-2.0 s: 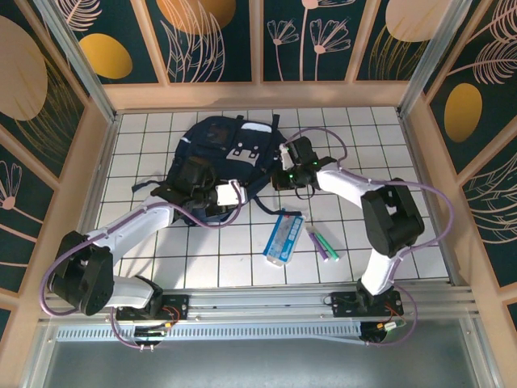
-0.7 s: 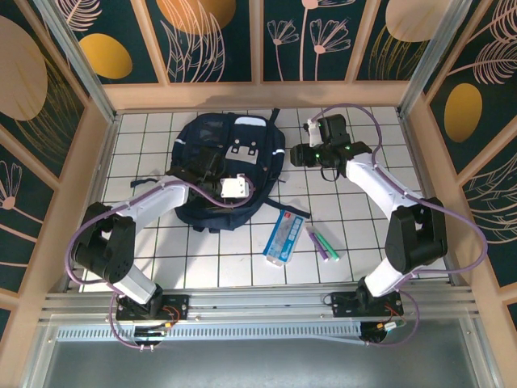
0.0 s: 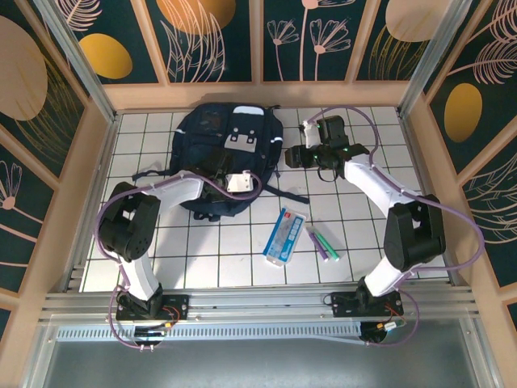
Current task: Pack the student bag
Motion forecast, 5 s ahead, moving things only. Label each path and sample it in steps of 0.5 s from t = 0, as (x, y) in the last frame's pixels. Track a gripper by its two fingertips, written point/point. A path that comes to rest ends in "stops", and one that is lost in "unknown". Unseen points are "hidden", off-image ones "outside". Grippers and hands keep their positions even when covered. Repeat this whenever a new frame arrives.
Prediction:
navy blue backpack: (226, 159) (226, 165) (226, 176) (224, 181) (226, 179) (229, 176) (229, 177) (230, 181) stops
robot's left gripper: (228, 187)/(228, 187) (227, 172)/(227, 173) (227, 195)/(227, 195) (228, 197)/(228, 197) (235, 189)/(235, 189) (238, 183)/(238, 183) (240, 186)/(240, 187) (233, 201)/(233, 201) (230, 201)/(230, 202) (230, 201)/(230, 201) (228, 194)/(229, 194)
robot's right gripper: (287, 158)/(299, 156) (272, 147)/(282, 146) (260, 171)/(269, 170) (260, 172)/(265, 171) (270, 166)/(271, 166) (275, 171)/(275, 171) (275, 162)/(283, 161) (276, 183)/(275, 171) (265, 190)/(262, 182) (266, 189)/(266, 188) (271, 190)/(271, 190)

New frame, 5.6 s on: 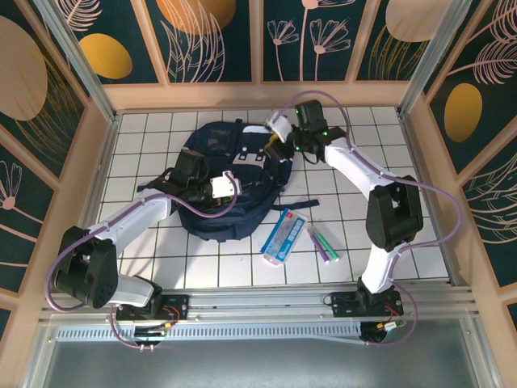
robot's right gripper: (266, 149)/(271, 142) (270, 155)/(283, 157) (262, 171)/(271, 169) (269, 171)/(277, 169) (278, 172)/(282, 171) (282, 174)/(283, 174) (281, 178)/(288, 179) (277, 173)/(286, 174) (284, 187)/(286, 177) (282, 194)/(282, 186) (280, 189)/(280, 188)

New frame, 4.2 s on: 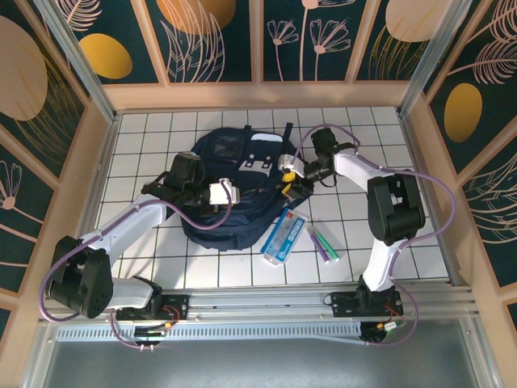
navy blue backpack: (238, 187) (238, 187) (238, 186) (240, 183) (243, 182) (244, 181) (248, 182) (252, 183) stops
robot's left gripper: (234, 198)/(234, 198) (234, 198)/(234, 198) (233, 193)/(233, 193) (237, 182)/(237, 182) (243, 184)/(243, 184) (248, 185)/(248, 186) (257, 180)/(257, 180) (260, 179)/(260, 179) (262, 181)/(262, 181) (261, 173)/(264, 181) (245, 187)/(253, 186)
robot's right gripper: (283, 193)/(284, 182) (281, 193)/(281, 187) (280, 187)/(280, 187) (278, 189)/(278, 189) (256, 204)/(256, 203) (241, 212)/(241, 212) (253, 203)/(263, 195) (280, 201)/(284, 183) (281, 184)/(283, 165) (271, 175)/(271, 172) (265, 169)/(265, 165)

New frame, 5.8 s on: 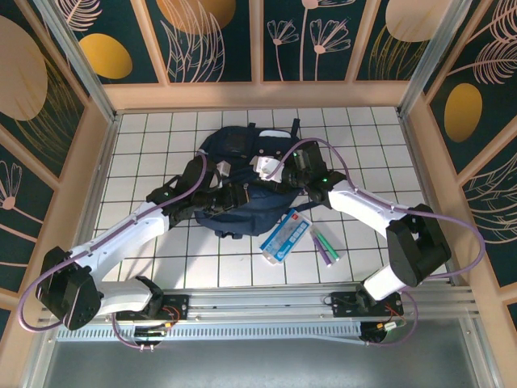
navy blue backpack: (250, 180) (250, 181) (250, 183) (250, 183) (249, 183) (254, 185) (258, 189) (254, 186) (255, 189) (252, 191) (249, 191)
robot's left gripper: (242, 200)/(247, 198) (236, 189)/(247, 185) (242, 201)/(249, 198) (241, 203)/(248, 201) (247, 199)/(247, 199) (219, 197)/(219, 197) (219, 198)/(219, 198) (223, 194)/(223, 194) (206, 183)/(206, 183) (206, 190)/(206, 190) (204, 189)/(204, 189)
robot's right gripper: (259, 173)/(260, 170) (258, 176)/(259, 173) (259, 178)/(259, 175) (257, 177)/(258, 174) (257, 178)/(257, 175) (268, 177)/(268, 174) (255, 189)/(257, 174) (242, 174)/(243, 170) (253, 160)/(253, 158) (264, 184)/(262, 171) (245, 187)/(245, 166)

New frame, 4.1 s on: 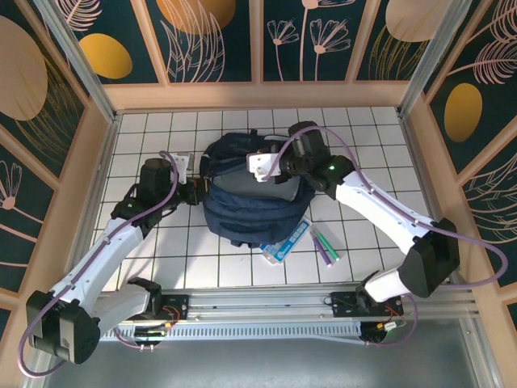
navy blue backpack: (255, 190) (251, 191) (249, 191) (245, 190) (243, 190) (243, 191) (244, 190) (241, 187) (232, 180) (223, 173) (220, 175)
robot's left gripper: (203, 182)/(203, 182) (204, 189)/(204, 189) (205, 190)/(205, 190) (194, 185)/(194, 185) (173, 182)/(189, 183) (195, 172)/(213, 197) (226, 165)/(234, 184) (209, 146)/(211, 148) (202, 150)/(204, 152) (205, 160)/(207, 161) (203, 162)/(205, 164)
robot's right gripper: (258, 160)/(258, 158) (260, 191)/(257, 174) (246, 185)/(246, 167) (241, 174)/(240, 172) (243, 174)/(242, 172) (242, 175)/(241, 166) (240, 176)/(241, 164) (270, 170)/(292, 165) (281, 229)/(304, 241) (279, 229)/(303, 245) (280, 232)/(300, 243)

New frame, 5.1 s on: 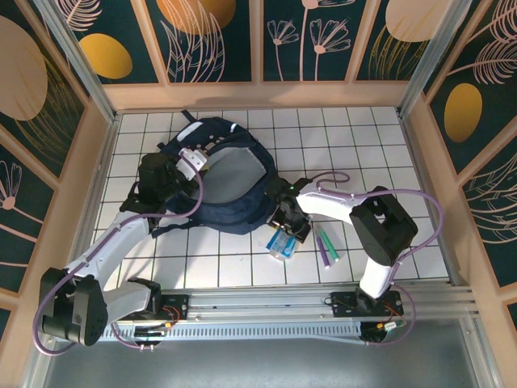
navy blue backpack: (220, 175) (220, 175) (229, 178) (236, 179) (244, 180) (250, 180) (252, 178) (252, 175) (250, 175) stops
blue and clear pencil case: (288, 233) (278, 227) (233, 175) (234, 180) (239, 182) (236, 176) (234, 168) (236, 164) hidden hidden hidden
robot's left gripper: (203, 162)/(205, 164) (204, 163)/(206, 165) (210, 164)/(211, 166) (212, 160)/(214, 161) (222, 159)/(224, 161) (231, 158)/(232, 159) (231, 156)/(233, 158) (230, 158)/(234, 162) (212, 164)/(225, 185) (197, 180)/(203, 201) (207, 186)/(208, 201)
robot's right gripper: (279, 229)/(297, 239) (271, 222)/(289, 230) (248, 170)/(260, 182) (235, 167)/(248, 180) (251, 175)/(258, 184) (242, 179)/(247, 186) (231, 162)/(233, 165) (258, 149)/(264, 156) (272, 184)/(284, 186) (280, 180)/(290, 184) (280, 179)/(290, 184)

